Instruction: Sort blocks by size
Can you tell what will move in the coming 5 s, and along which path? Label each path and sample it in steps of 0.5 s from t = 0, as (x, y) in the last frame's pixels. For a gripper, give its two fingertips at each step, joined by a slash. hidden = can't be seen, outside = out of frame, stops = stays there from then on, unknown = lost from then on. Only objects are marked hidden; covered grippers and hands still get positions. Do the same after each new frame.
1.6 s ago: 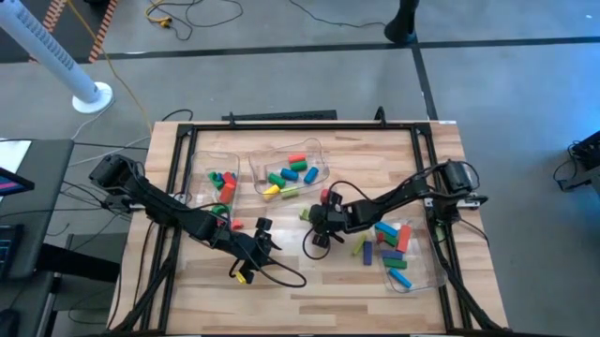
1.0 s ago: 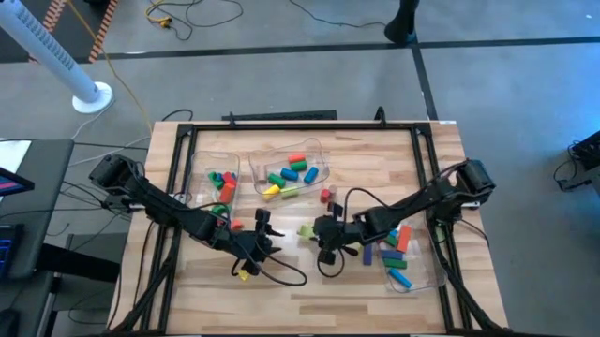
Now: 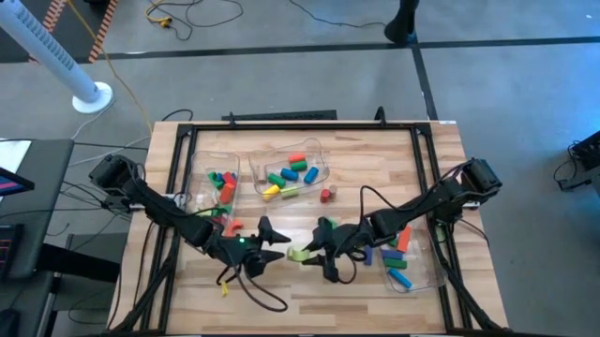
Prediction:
light green arch block: (297, 255) (295, 254) (292, 254) (291, 250) (282, 231) (257, 197) hidden hidden hidden hidden hidden
robot's left gripper: (290, 241)/(285, 254) (292, 247)/(287, 259) (291, 249)/(288, 256) (290, 248)/(288, 255) (285, 237)/(283, 244) (257, 190)/(259, 199) (224, 175)/(228, 184) (210, 181)/(214, 188) (208, 180)/(214, 189) (223, 180)/(229, 194) (241, 200)/(242, 215)
robot's right gripper: (303, 264)/(303, 253) (297, 264)/(295, 253) (296, 263)/(295, 252) (297, 265)/(295, 251) (301, 268)/(299, 249) (306, 272)/(304, 253) (308, 272)/(306, 254) stops

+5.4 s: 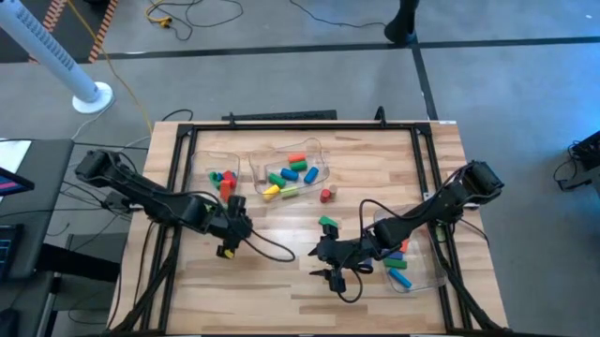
orange arch block: hidden (233, 228) (233, 228) (240, 227) (251, 227) (251, 227) hidden hidden hidden hidden hidden
robot's left gripper: (250, 220)/(247, 235) (237, 243)/(232, 259) (223, 241)/(221, 256) (244, 249)/(242, 264) (247, 243)/(244, 258) (254, 233)/(251, 247) (253, 224)/(251, 238) (256, 228)/(254, 240) (255, 228)/(253, 239) (260, 235)/(258, 244) (261, 250)/(257, 259)

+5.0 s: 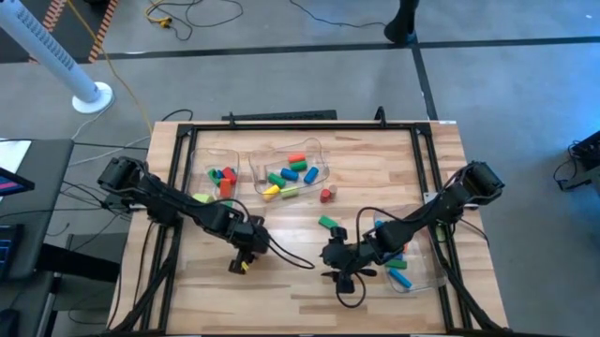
green rectangular block: (328, 223) (328, 223) (328, 223) (328, 223) (328, 223) (328, 223) (328, 223) (328, 223) (325, 221) (320, 219) (317, 217)
robot's left gripper: (261, 250)/(257, 259) (280, 239)/(275, 252) (288, 233)/(283, 247) (286, 234)/(281, 247) (289, 223)/(285, 236) (301, 216)/(297, 229) (311, 217)/(307, 230) (313, 214)/(309, 227) (315, 214)/(311, 226) (311, 208)/(308, 221) (310, 211)/(307, 223)
robot's right gripper: (322, 276)/(321, 257) (330, 260)/(332, 241) (346, 230)/(352, 213) (345, 211)/(350, 195) (336, 218)/(341, 202) (337, 232)/(342, 217) (337, 232)/(343, 217) (339, 228)/(345, 214) (329, 221)/(336, 207) (326, 220)/(333, 206) (324, 220)/(332, 206)

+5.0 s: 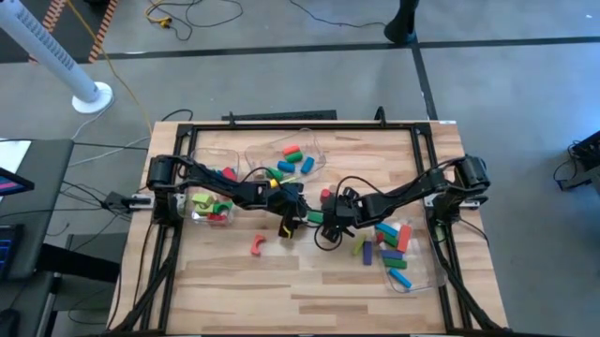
green rectangular block: (317, 217) (316, 217) (311, 218) (308, 218) (307, 222) (309, 229) (314, 230) (312, 235) (310, 240) (308, 244) (307, 247)
robot's left gripper: (310, 211)/(307, 223) (310, 211)/(307, 223) (308, 211)/(306, 223) (304, 213)/(301, 224) (301, 221)/(298, 227) (305, 225)/(302, 232) (312, 223)/(309, 231) (308, 233)/(303, 241) (310, 239)/(304, 247) (309, 242)/(303, 249) (306, 243)/(300, 250)
robot's right gripper: (324, 220)/(332, 206) (329, 219)/(337, 205) (320, 224)/(327, 210) (320, 225)/(327, 211) (321, 229)/(327, 214) (322, 235)/(328, 218) (335, 243)/(338, 224) (333, 248)/(335, 228) (322, 255)/(323, 236) (313, 261)/(312, 244) (308, 256)/(308, 244)

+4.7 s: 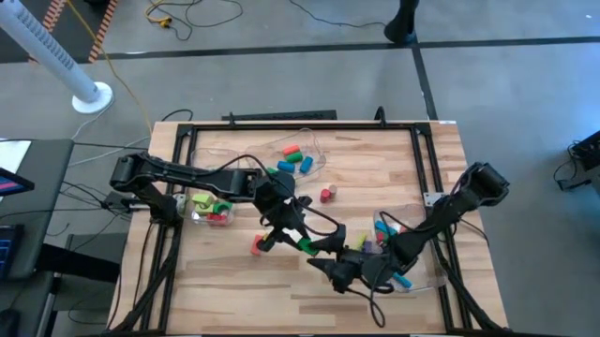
green rectangular block: (307, 246) (307, 247) (312, 245) (326, 240) (347, 237) (381, 236) hidden hidden hidden hidden hidden
robot's left gripper: (308, 242)/(302, 249) (306, 244)/(300, 251) (306, 243)/(300, 251) (307, 234)/(298, 245) (297, 220)/(290, 232) (281, 230)/(274, 241) (294, 237)/(286, 249) (306, 235)/(301, 248) (308, 238)/(304, 251) stops
robot's right gripper: (308, 261)/(307, 245) (308, 257)/(308, 249) (310, 256)/(310, 250) (320, 252)/(321, 246) (348, 237)/(350, 230) (379, 239)/(380, 232) (393, 238)/(395, 231) (399, 244)/(401, 237) (402, 249)/(405, 243) (401, 250)/(406, 238) (380, 241)/(385, 227)

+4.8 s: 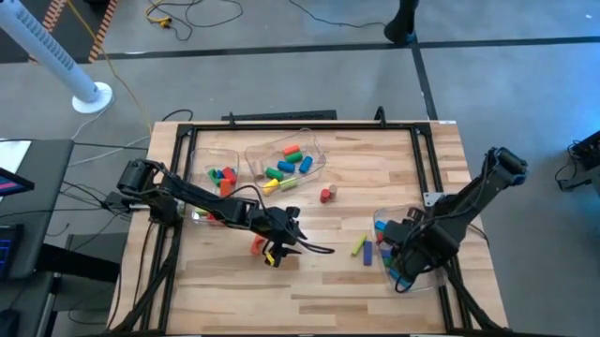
thin light green block: (359, 244) hidden hidden hidden hidden hidden hidden hidden hidden (336, 252) (335, 252)
robot's left gripper: (306, 241)/(301, 254) (304, 241)/(299, 254) (302, 242)/(297, 255) (301, 242)/(296, 255) (301, 242)/(296, 255) (300, 242)/(296, 255) (300, 242)/(295, 255) (298, 242)/(293, 255) (303, 238)/(299, 250) (309, 214)/(307, 227) (315, 198)/(313, 211)
robot's right gripper: (393, 245)/(398, 231) (358, 249)/(359, 233) (359, 252)/(358, 238) (362, 248)/(360, 234) (352, 248)/(351, 240) (356, 245)/(355, 235) (363, 248)/(363, 238) (343, 250)/(343, 243) (338, 249)/(338, 241) (348, 251)/(348, 242) (352, 254)/(352, 245)

